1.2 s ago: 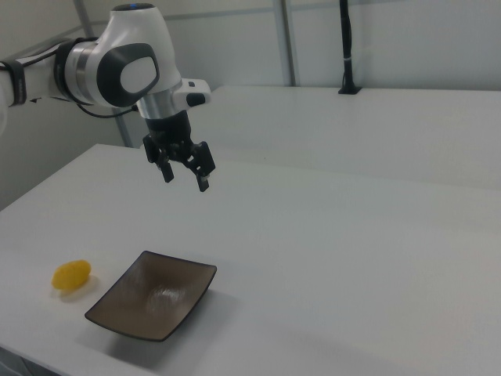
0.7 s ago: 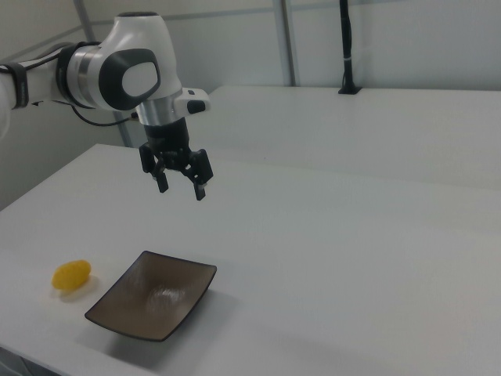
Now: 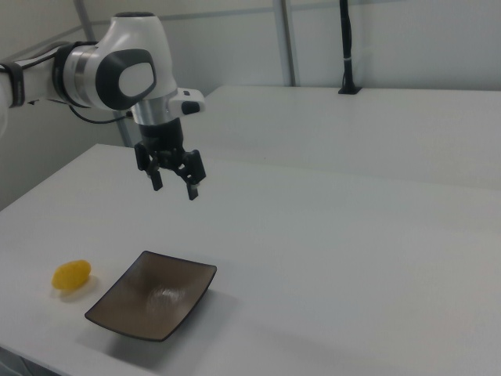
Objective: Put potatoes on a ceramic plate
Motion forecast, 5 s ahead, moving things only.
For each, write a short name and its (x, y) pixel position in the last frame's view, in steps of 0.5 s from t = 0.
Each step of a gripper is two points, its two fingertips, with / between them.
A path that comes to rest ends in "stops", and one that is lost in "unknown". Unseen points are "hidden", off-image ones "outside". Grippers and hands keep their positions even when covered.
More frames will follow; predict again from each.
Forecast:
yellow potato: (71, 275) (71, 275) (71, 275) (71, 275) (71, 275) (71, 275) (71, 274) (73, 270) (83, 263) (101, 265) (126, 277)
gripper: (193, 198)/(161, 190) (148, 195)/(118, 188) (104, 214)/(76, 206) (76, 238)/(59, 224) (74, 252)/(63, 235) (74, 270)/(64, 253) (74, 280)/(65, 263) (74, 280)/(67, 267) (84, 275)/(74, 265) (111, 251)/(94, 246) (140, 246)/(119, 239)

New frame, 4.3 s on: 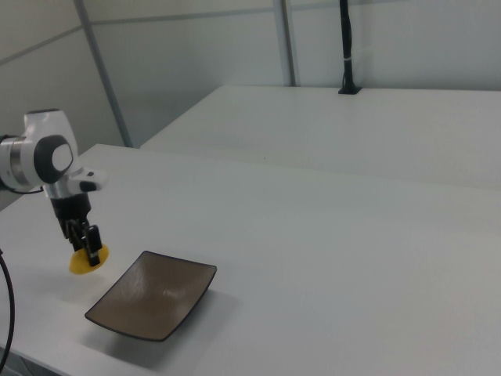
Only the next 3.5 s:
yellow potato: (88, 258) (114, 271) (139, 283) (158, 293) (156, 294) (154, 295) (152, 295) (150, 293)
gripper: (95, 265)/(82, 257) (128, 245)/(110, 240) (152, 246)/(128, 237) (157, 239)/(133, 230) (173, 209)/(140, 205) (192, 183)/(158, 178) (191, 182)/(157, 176) (197, 176)/(163, 171)

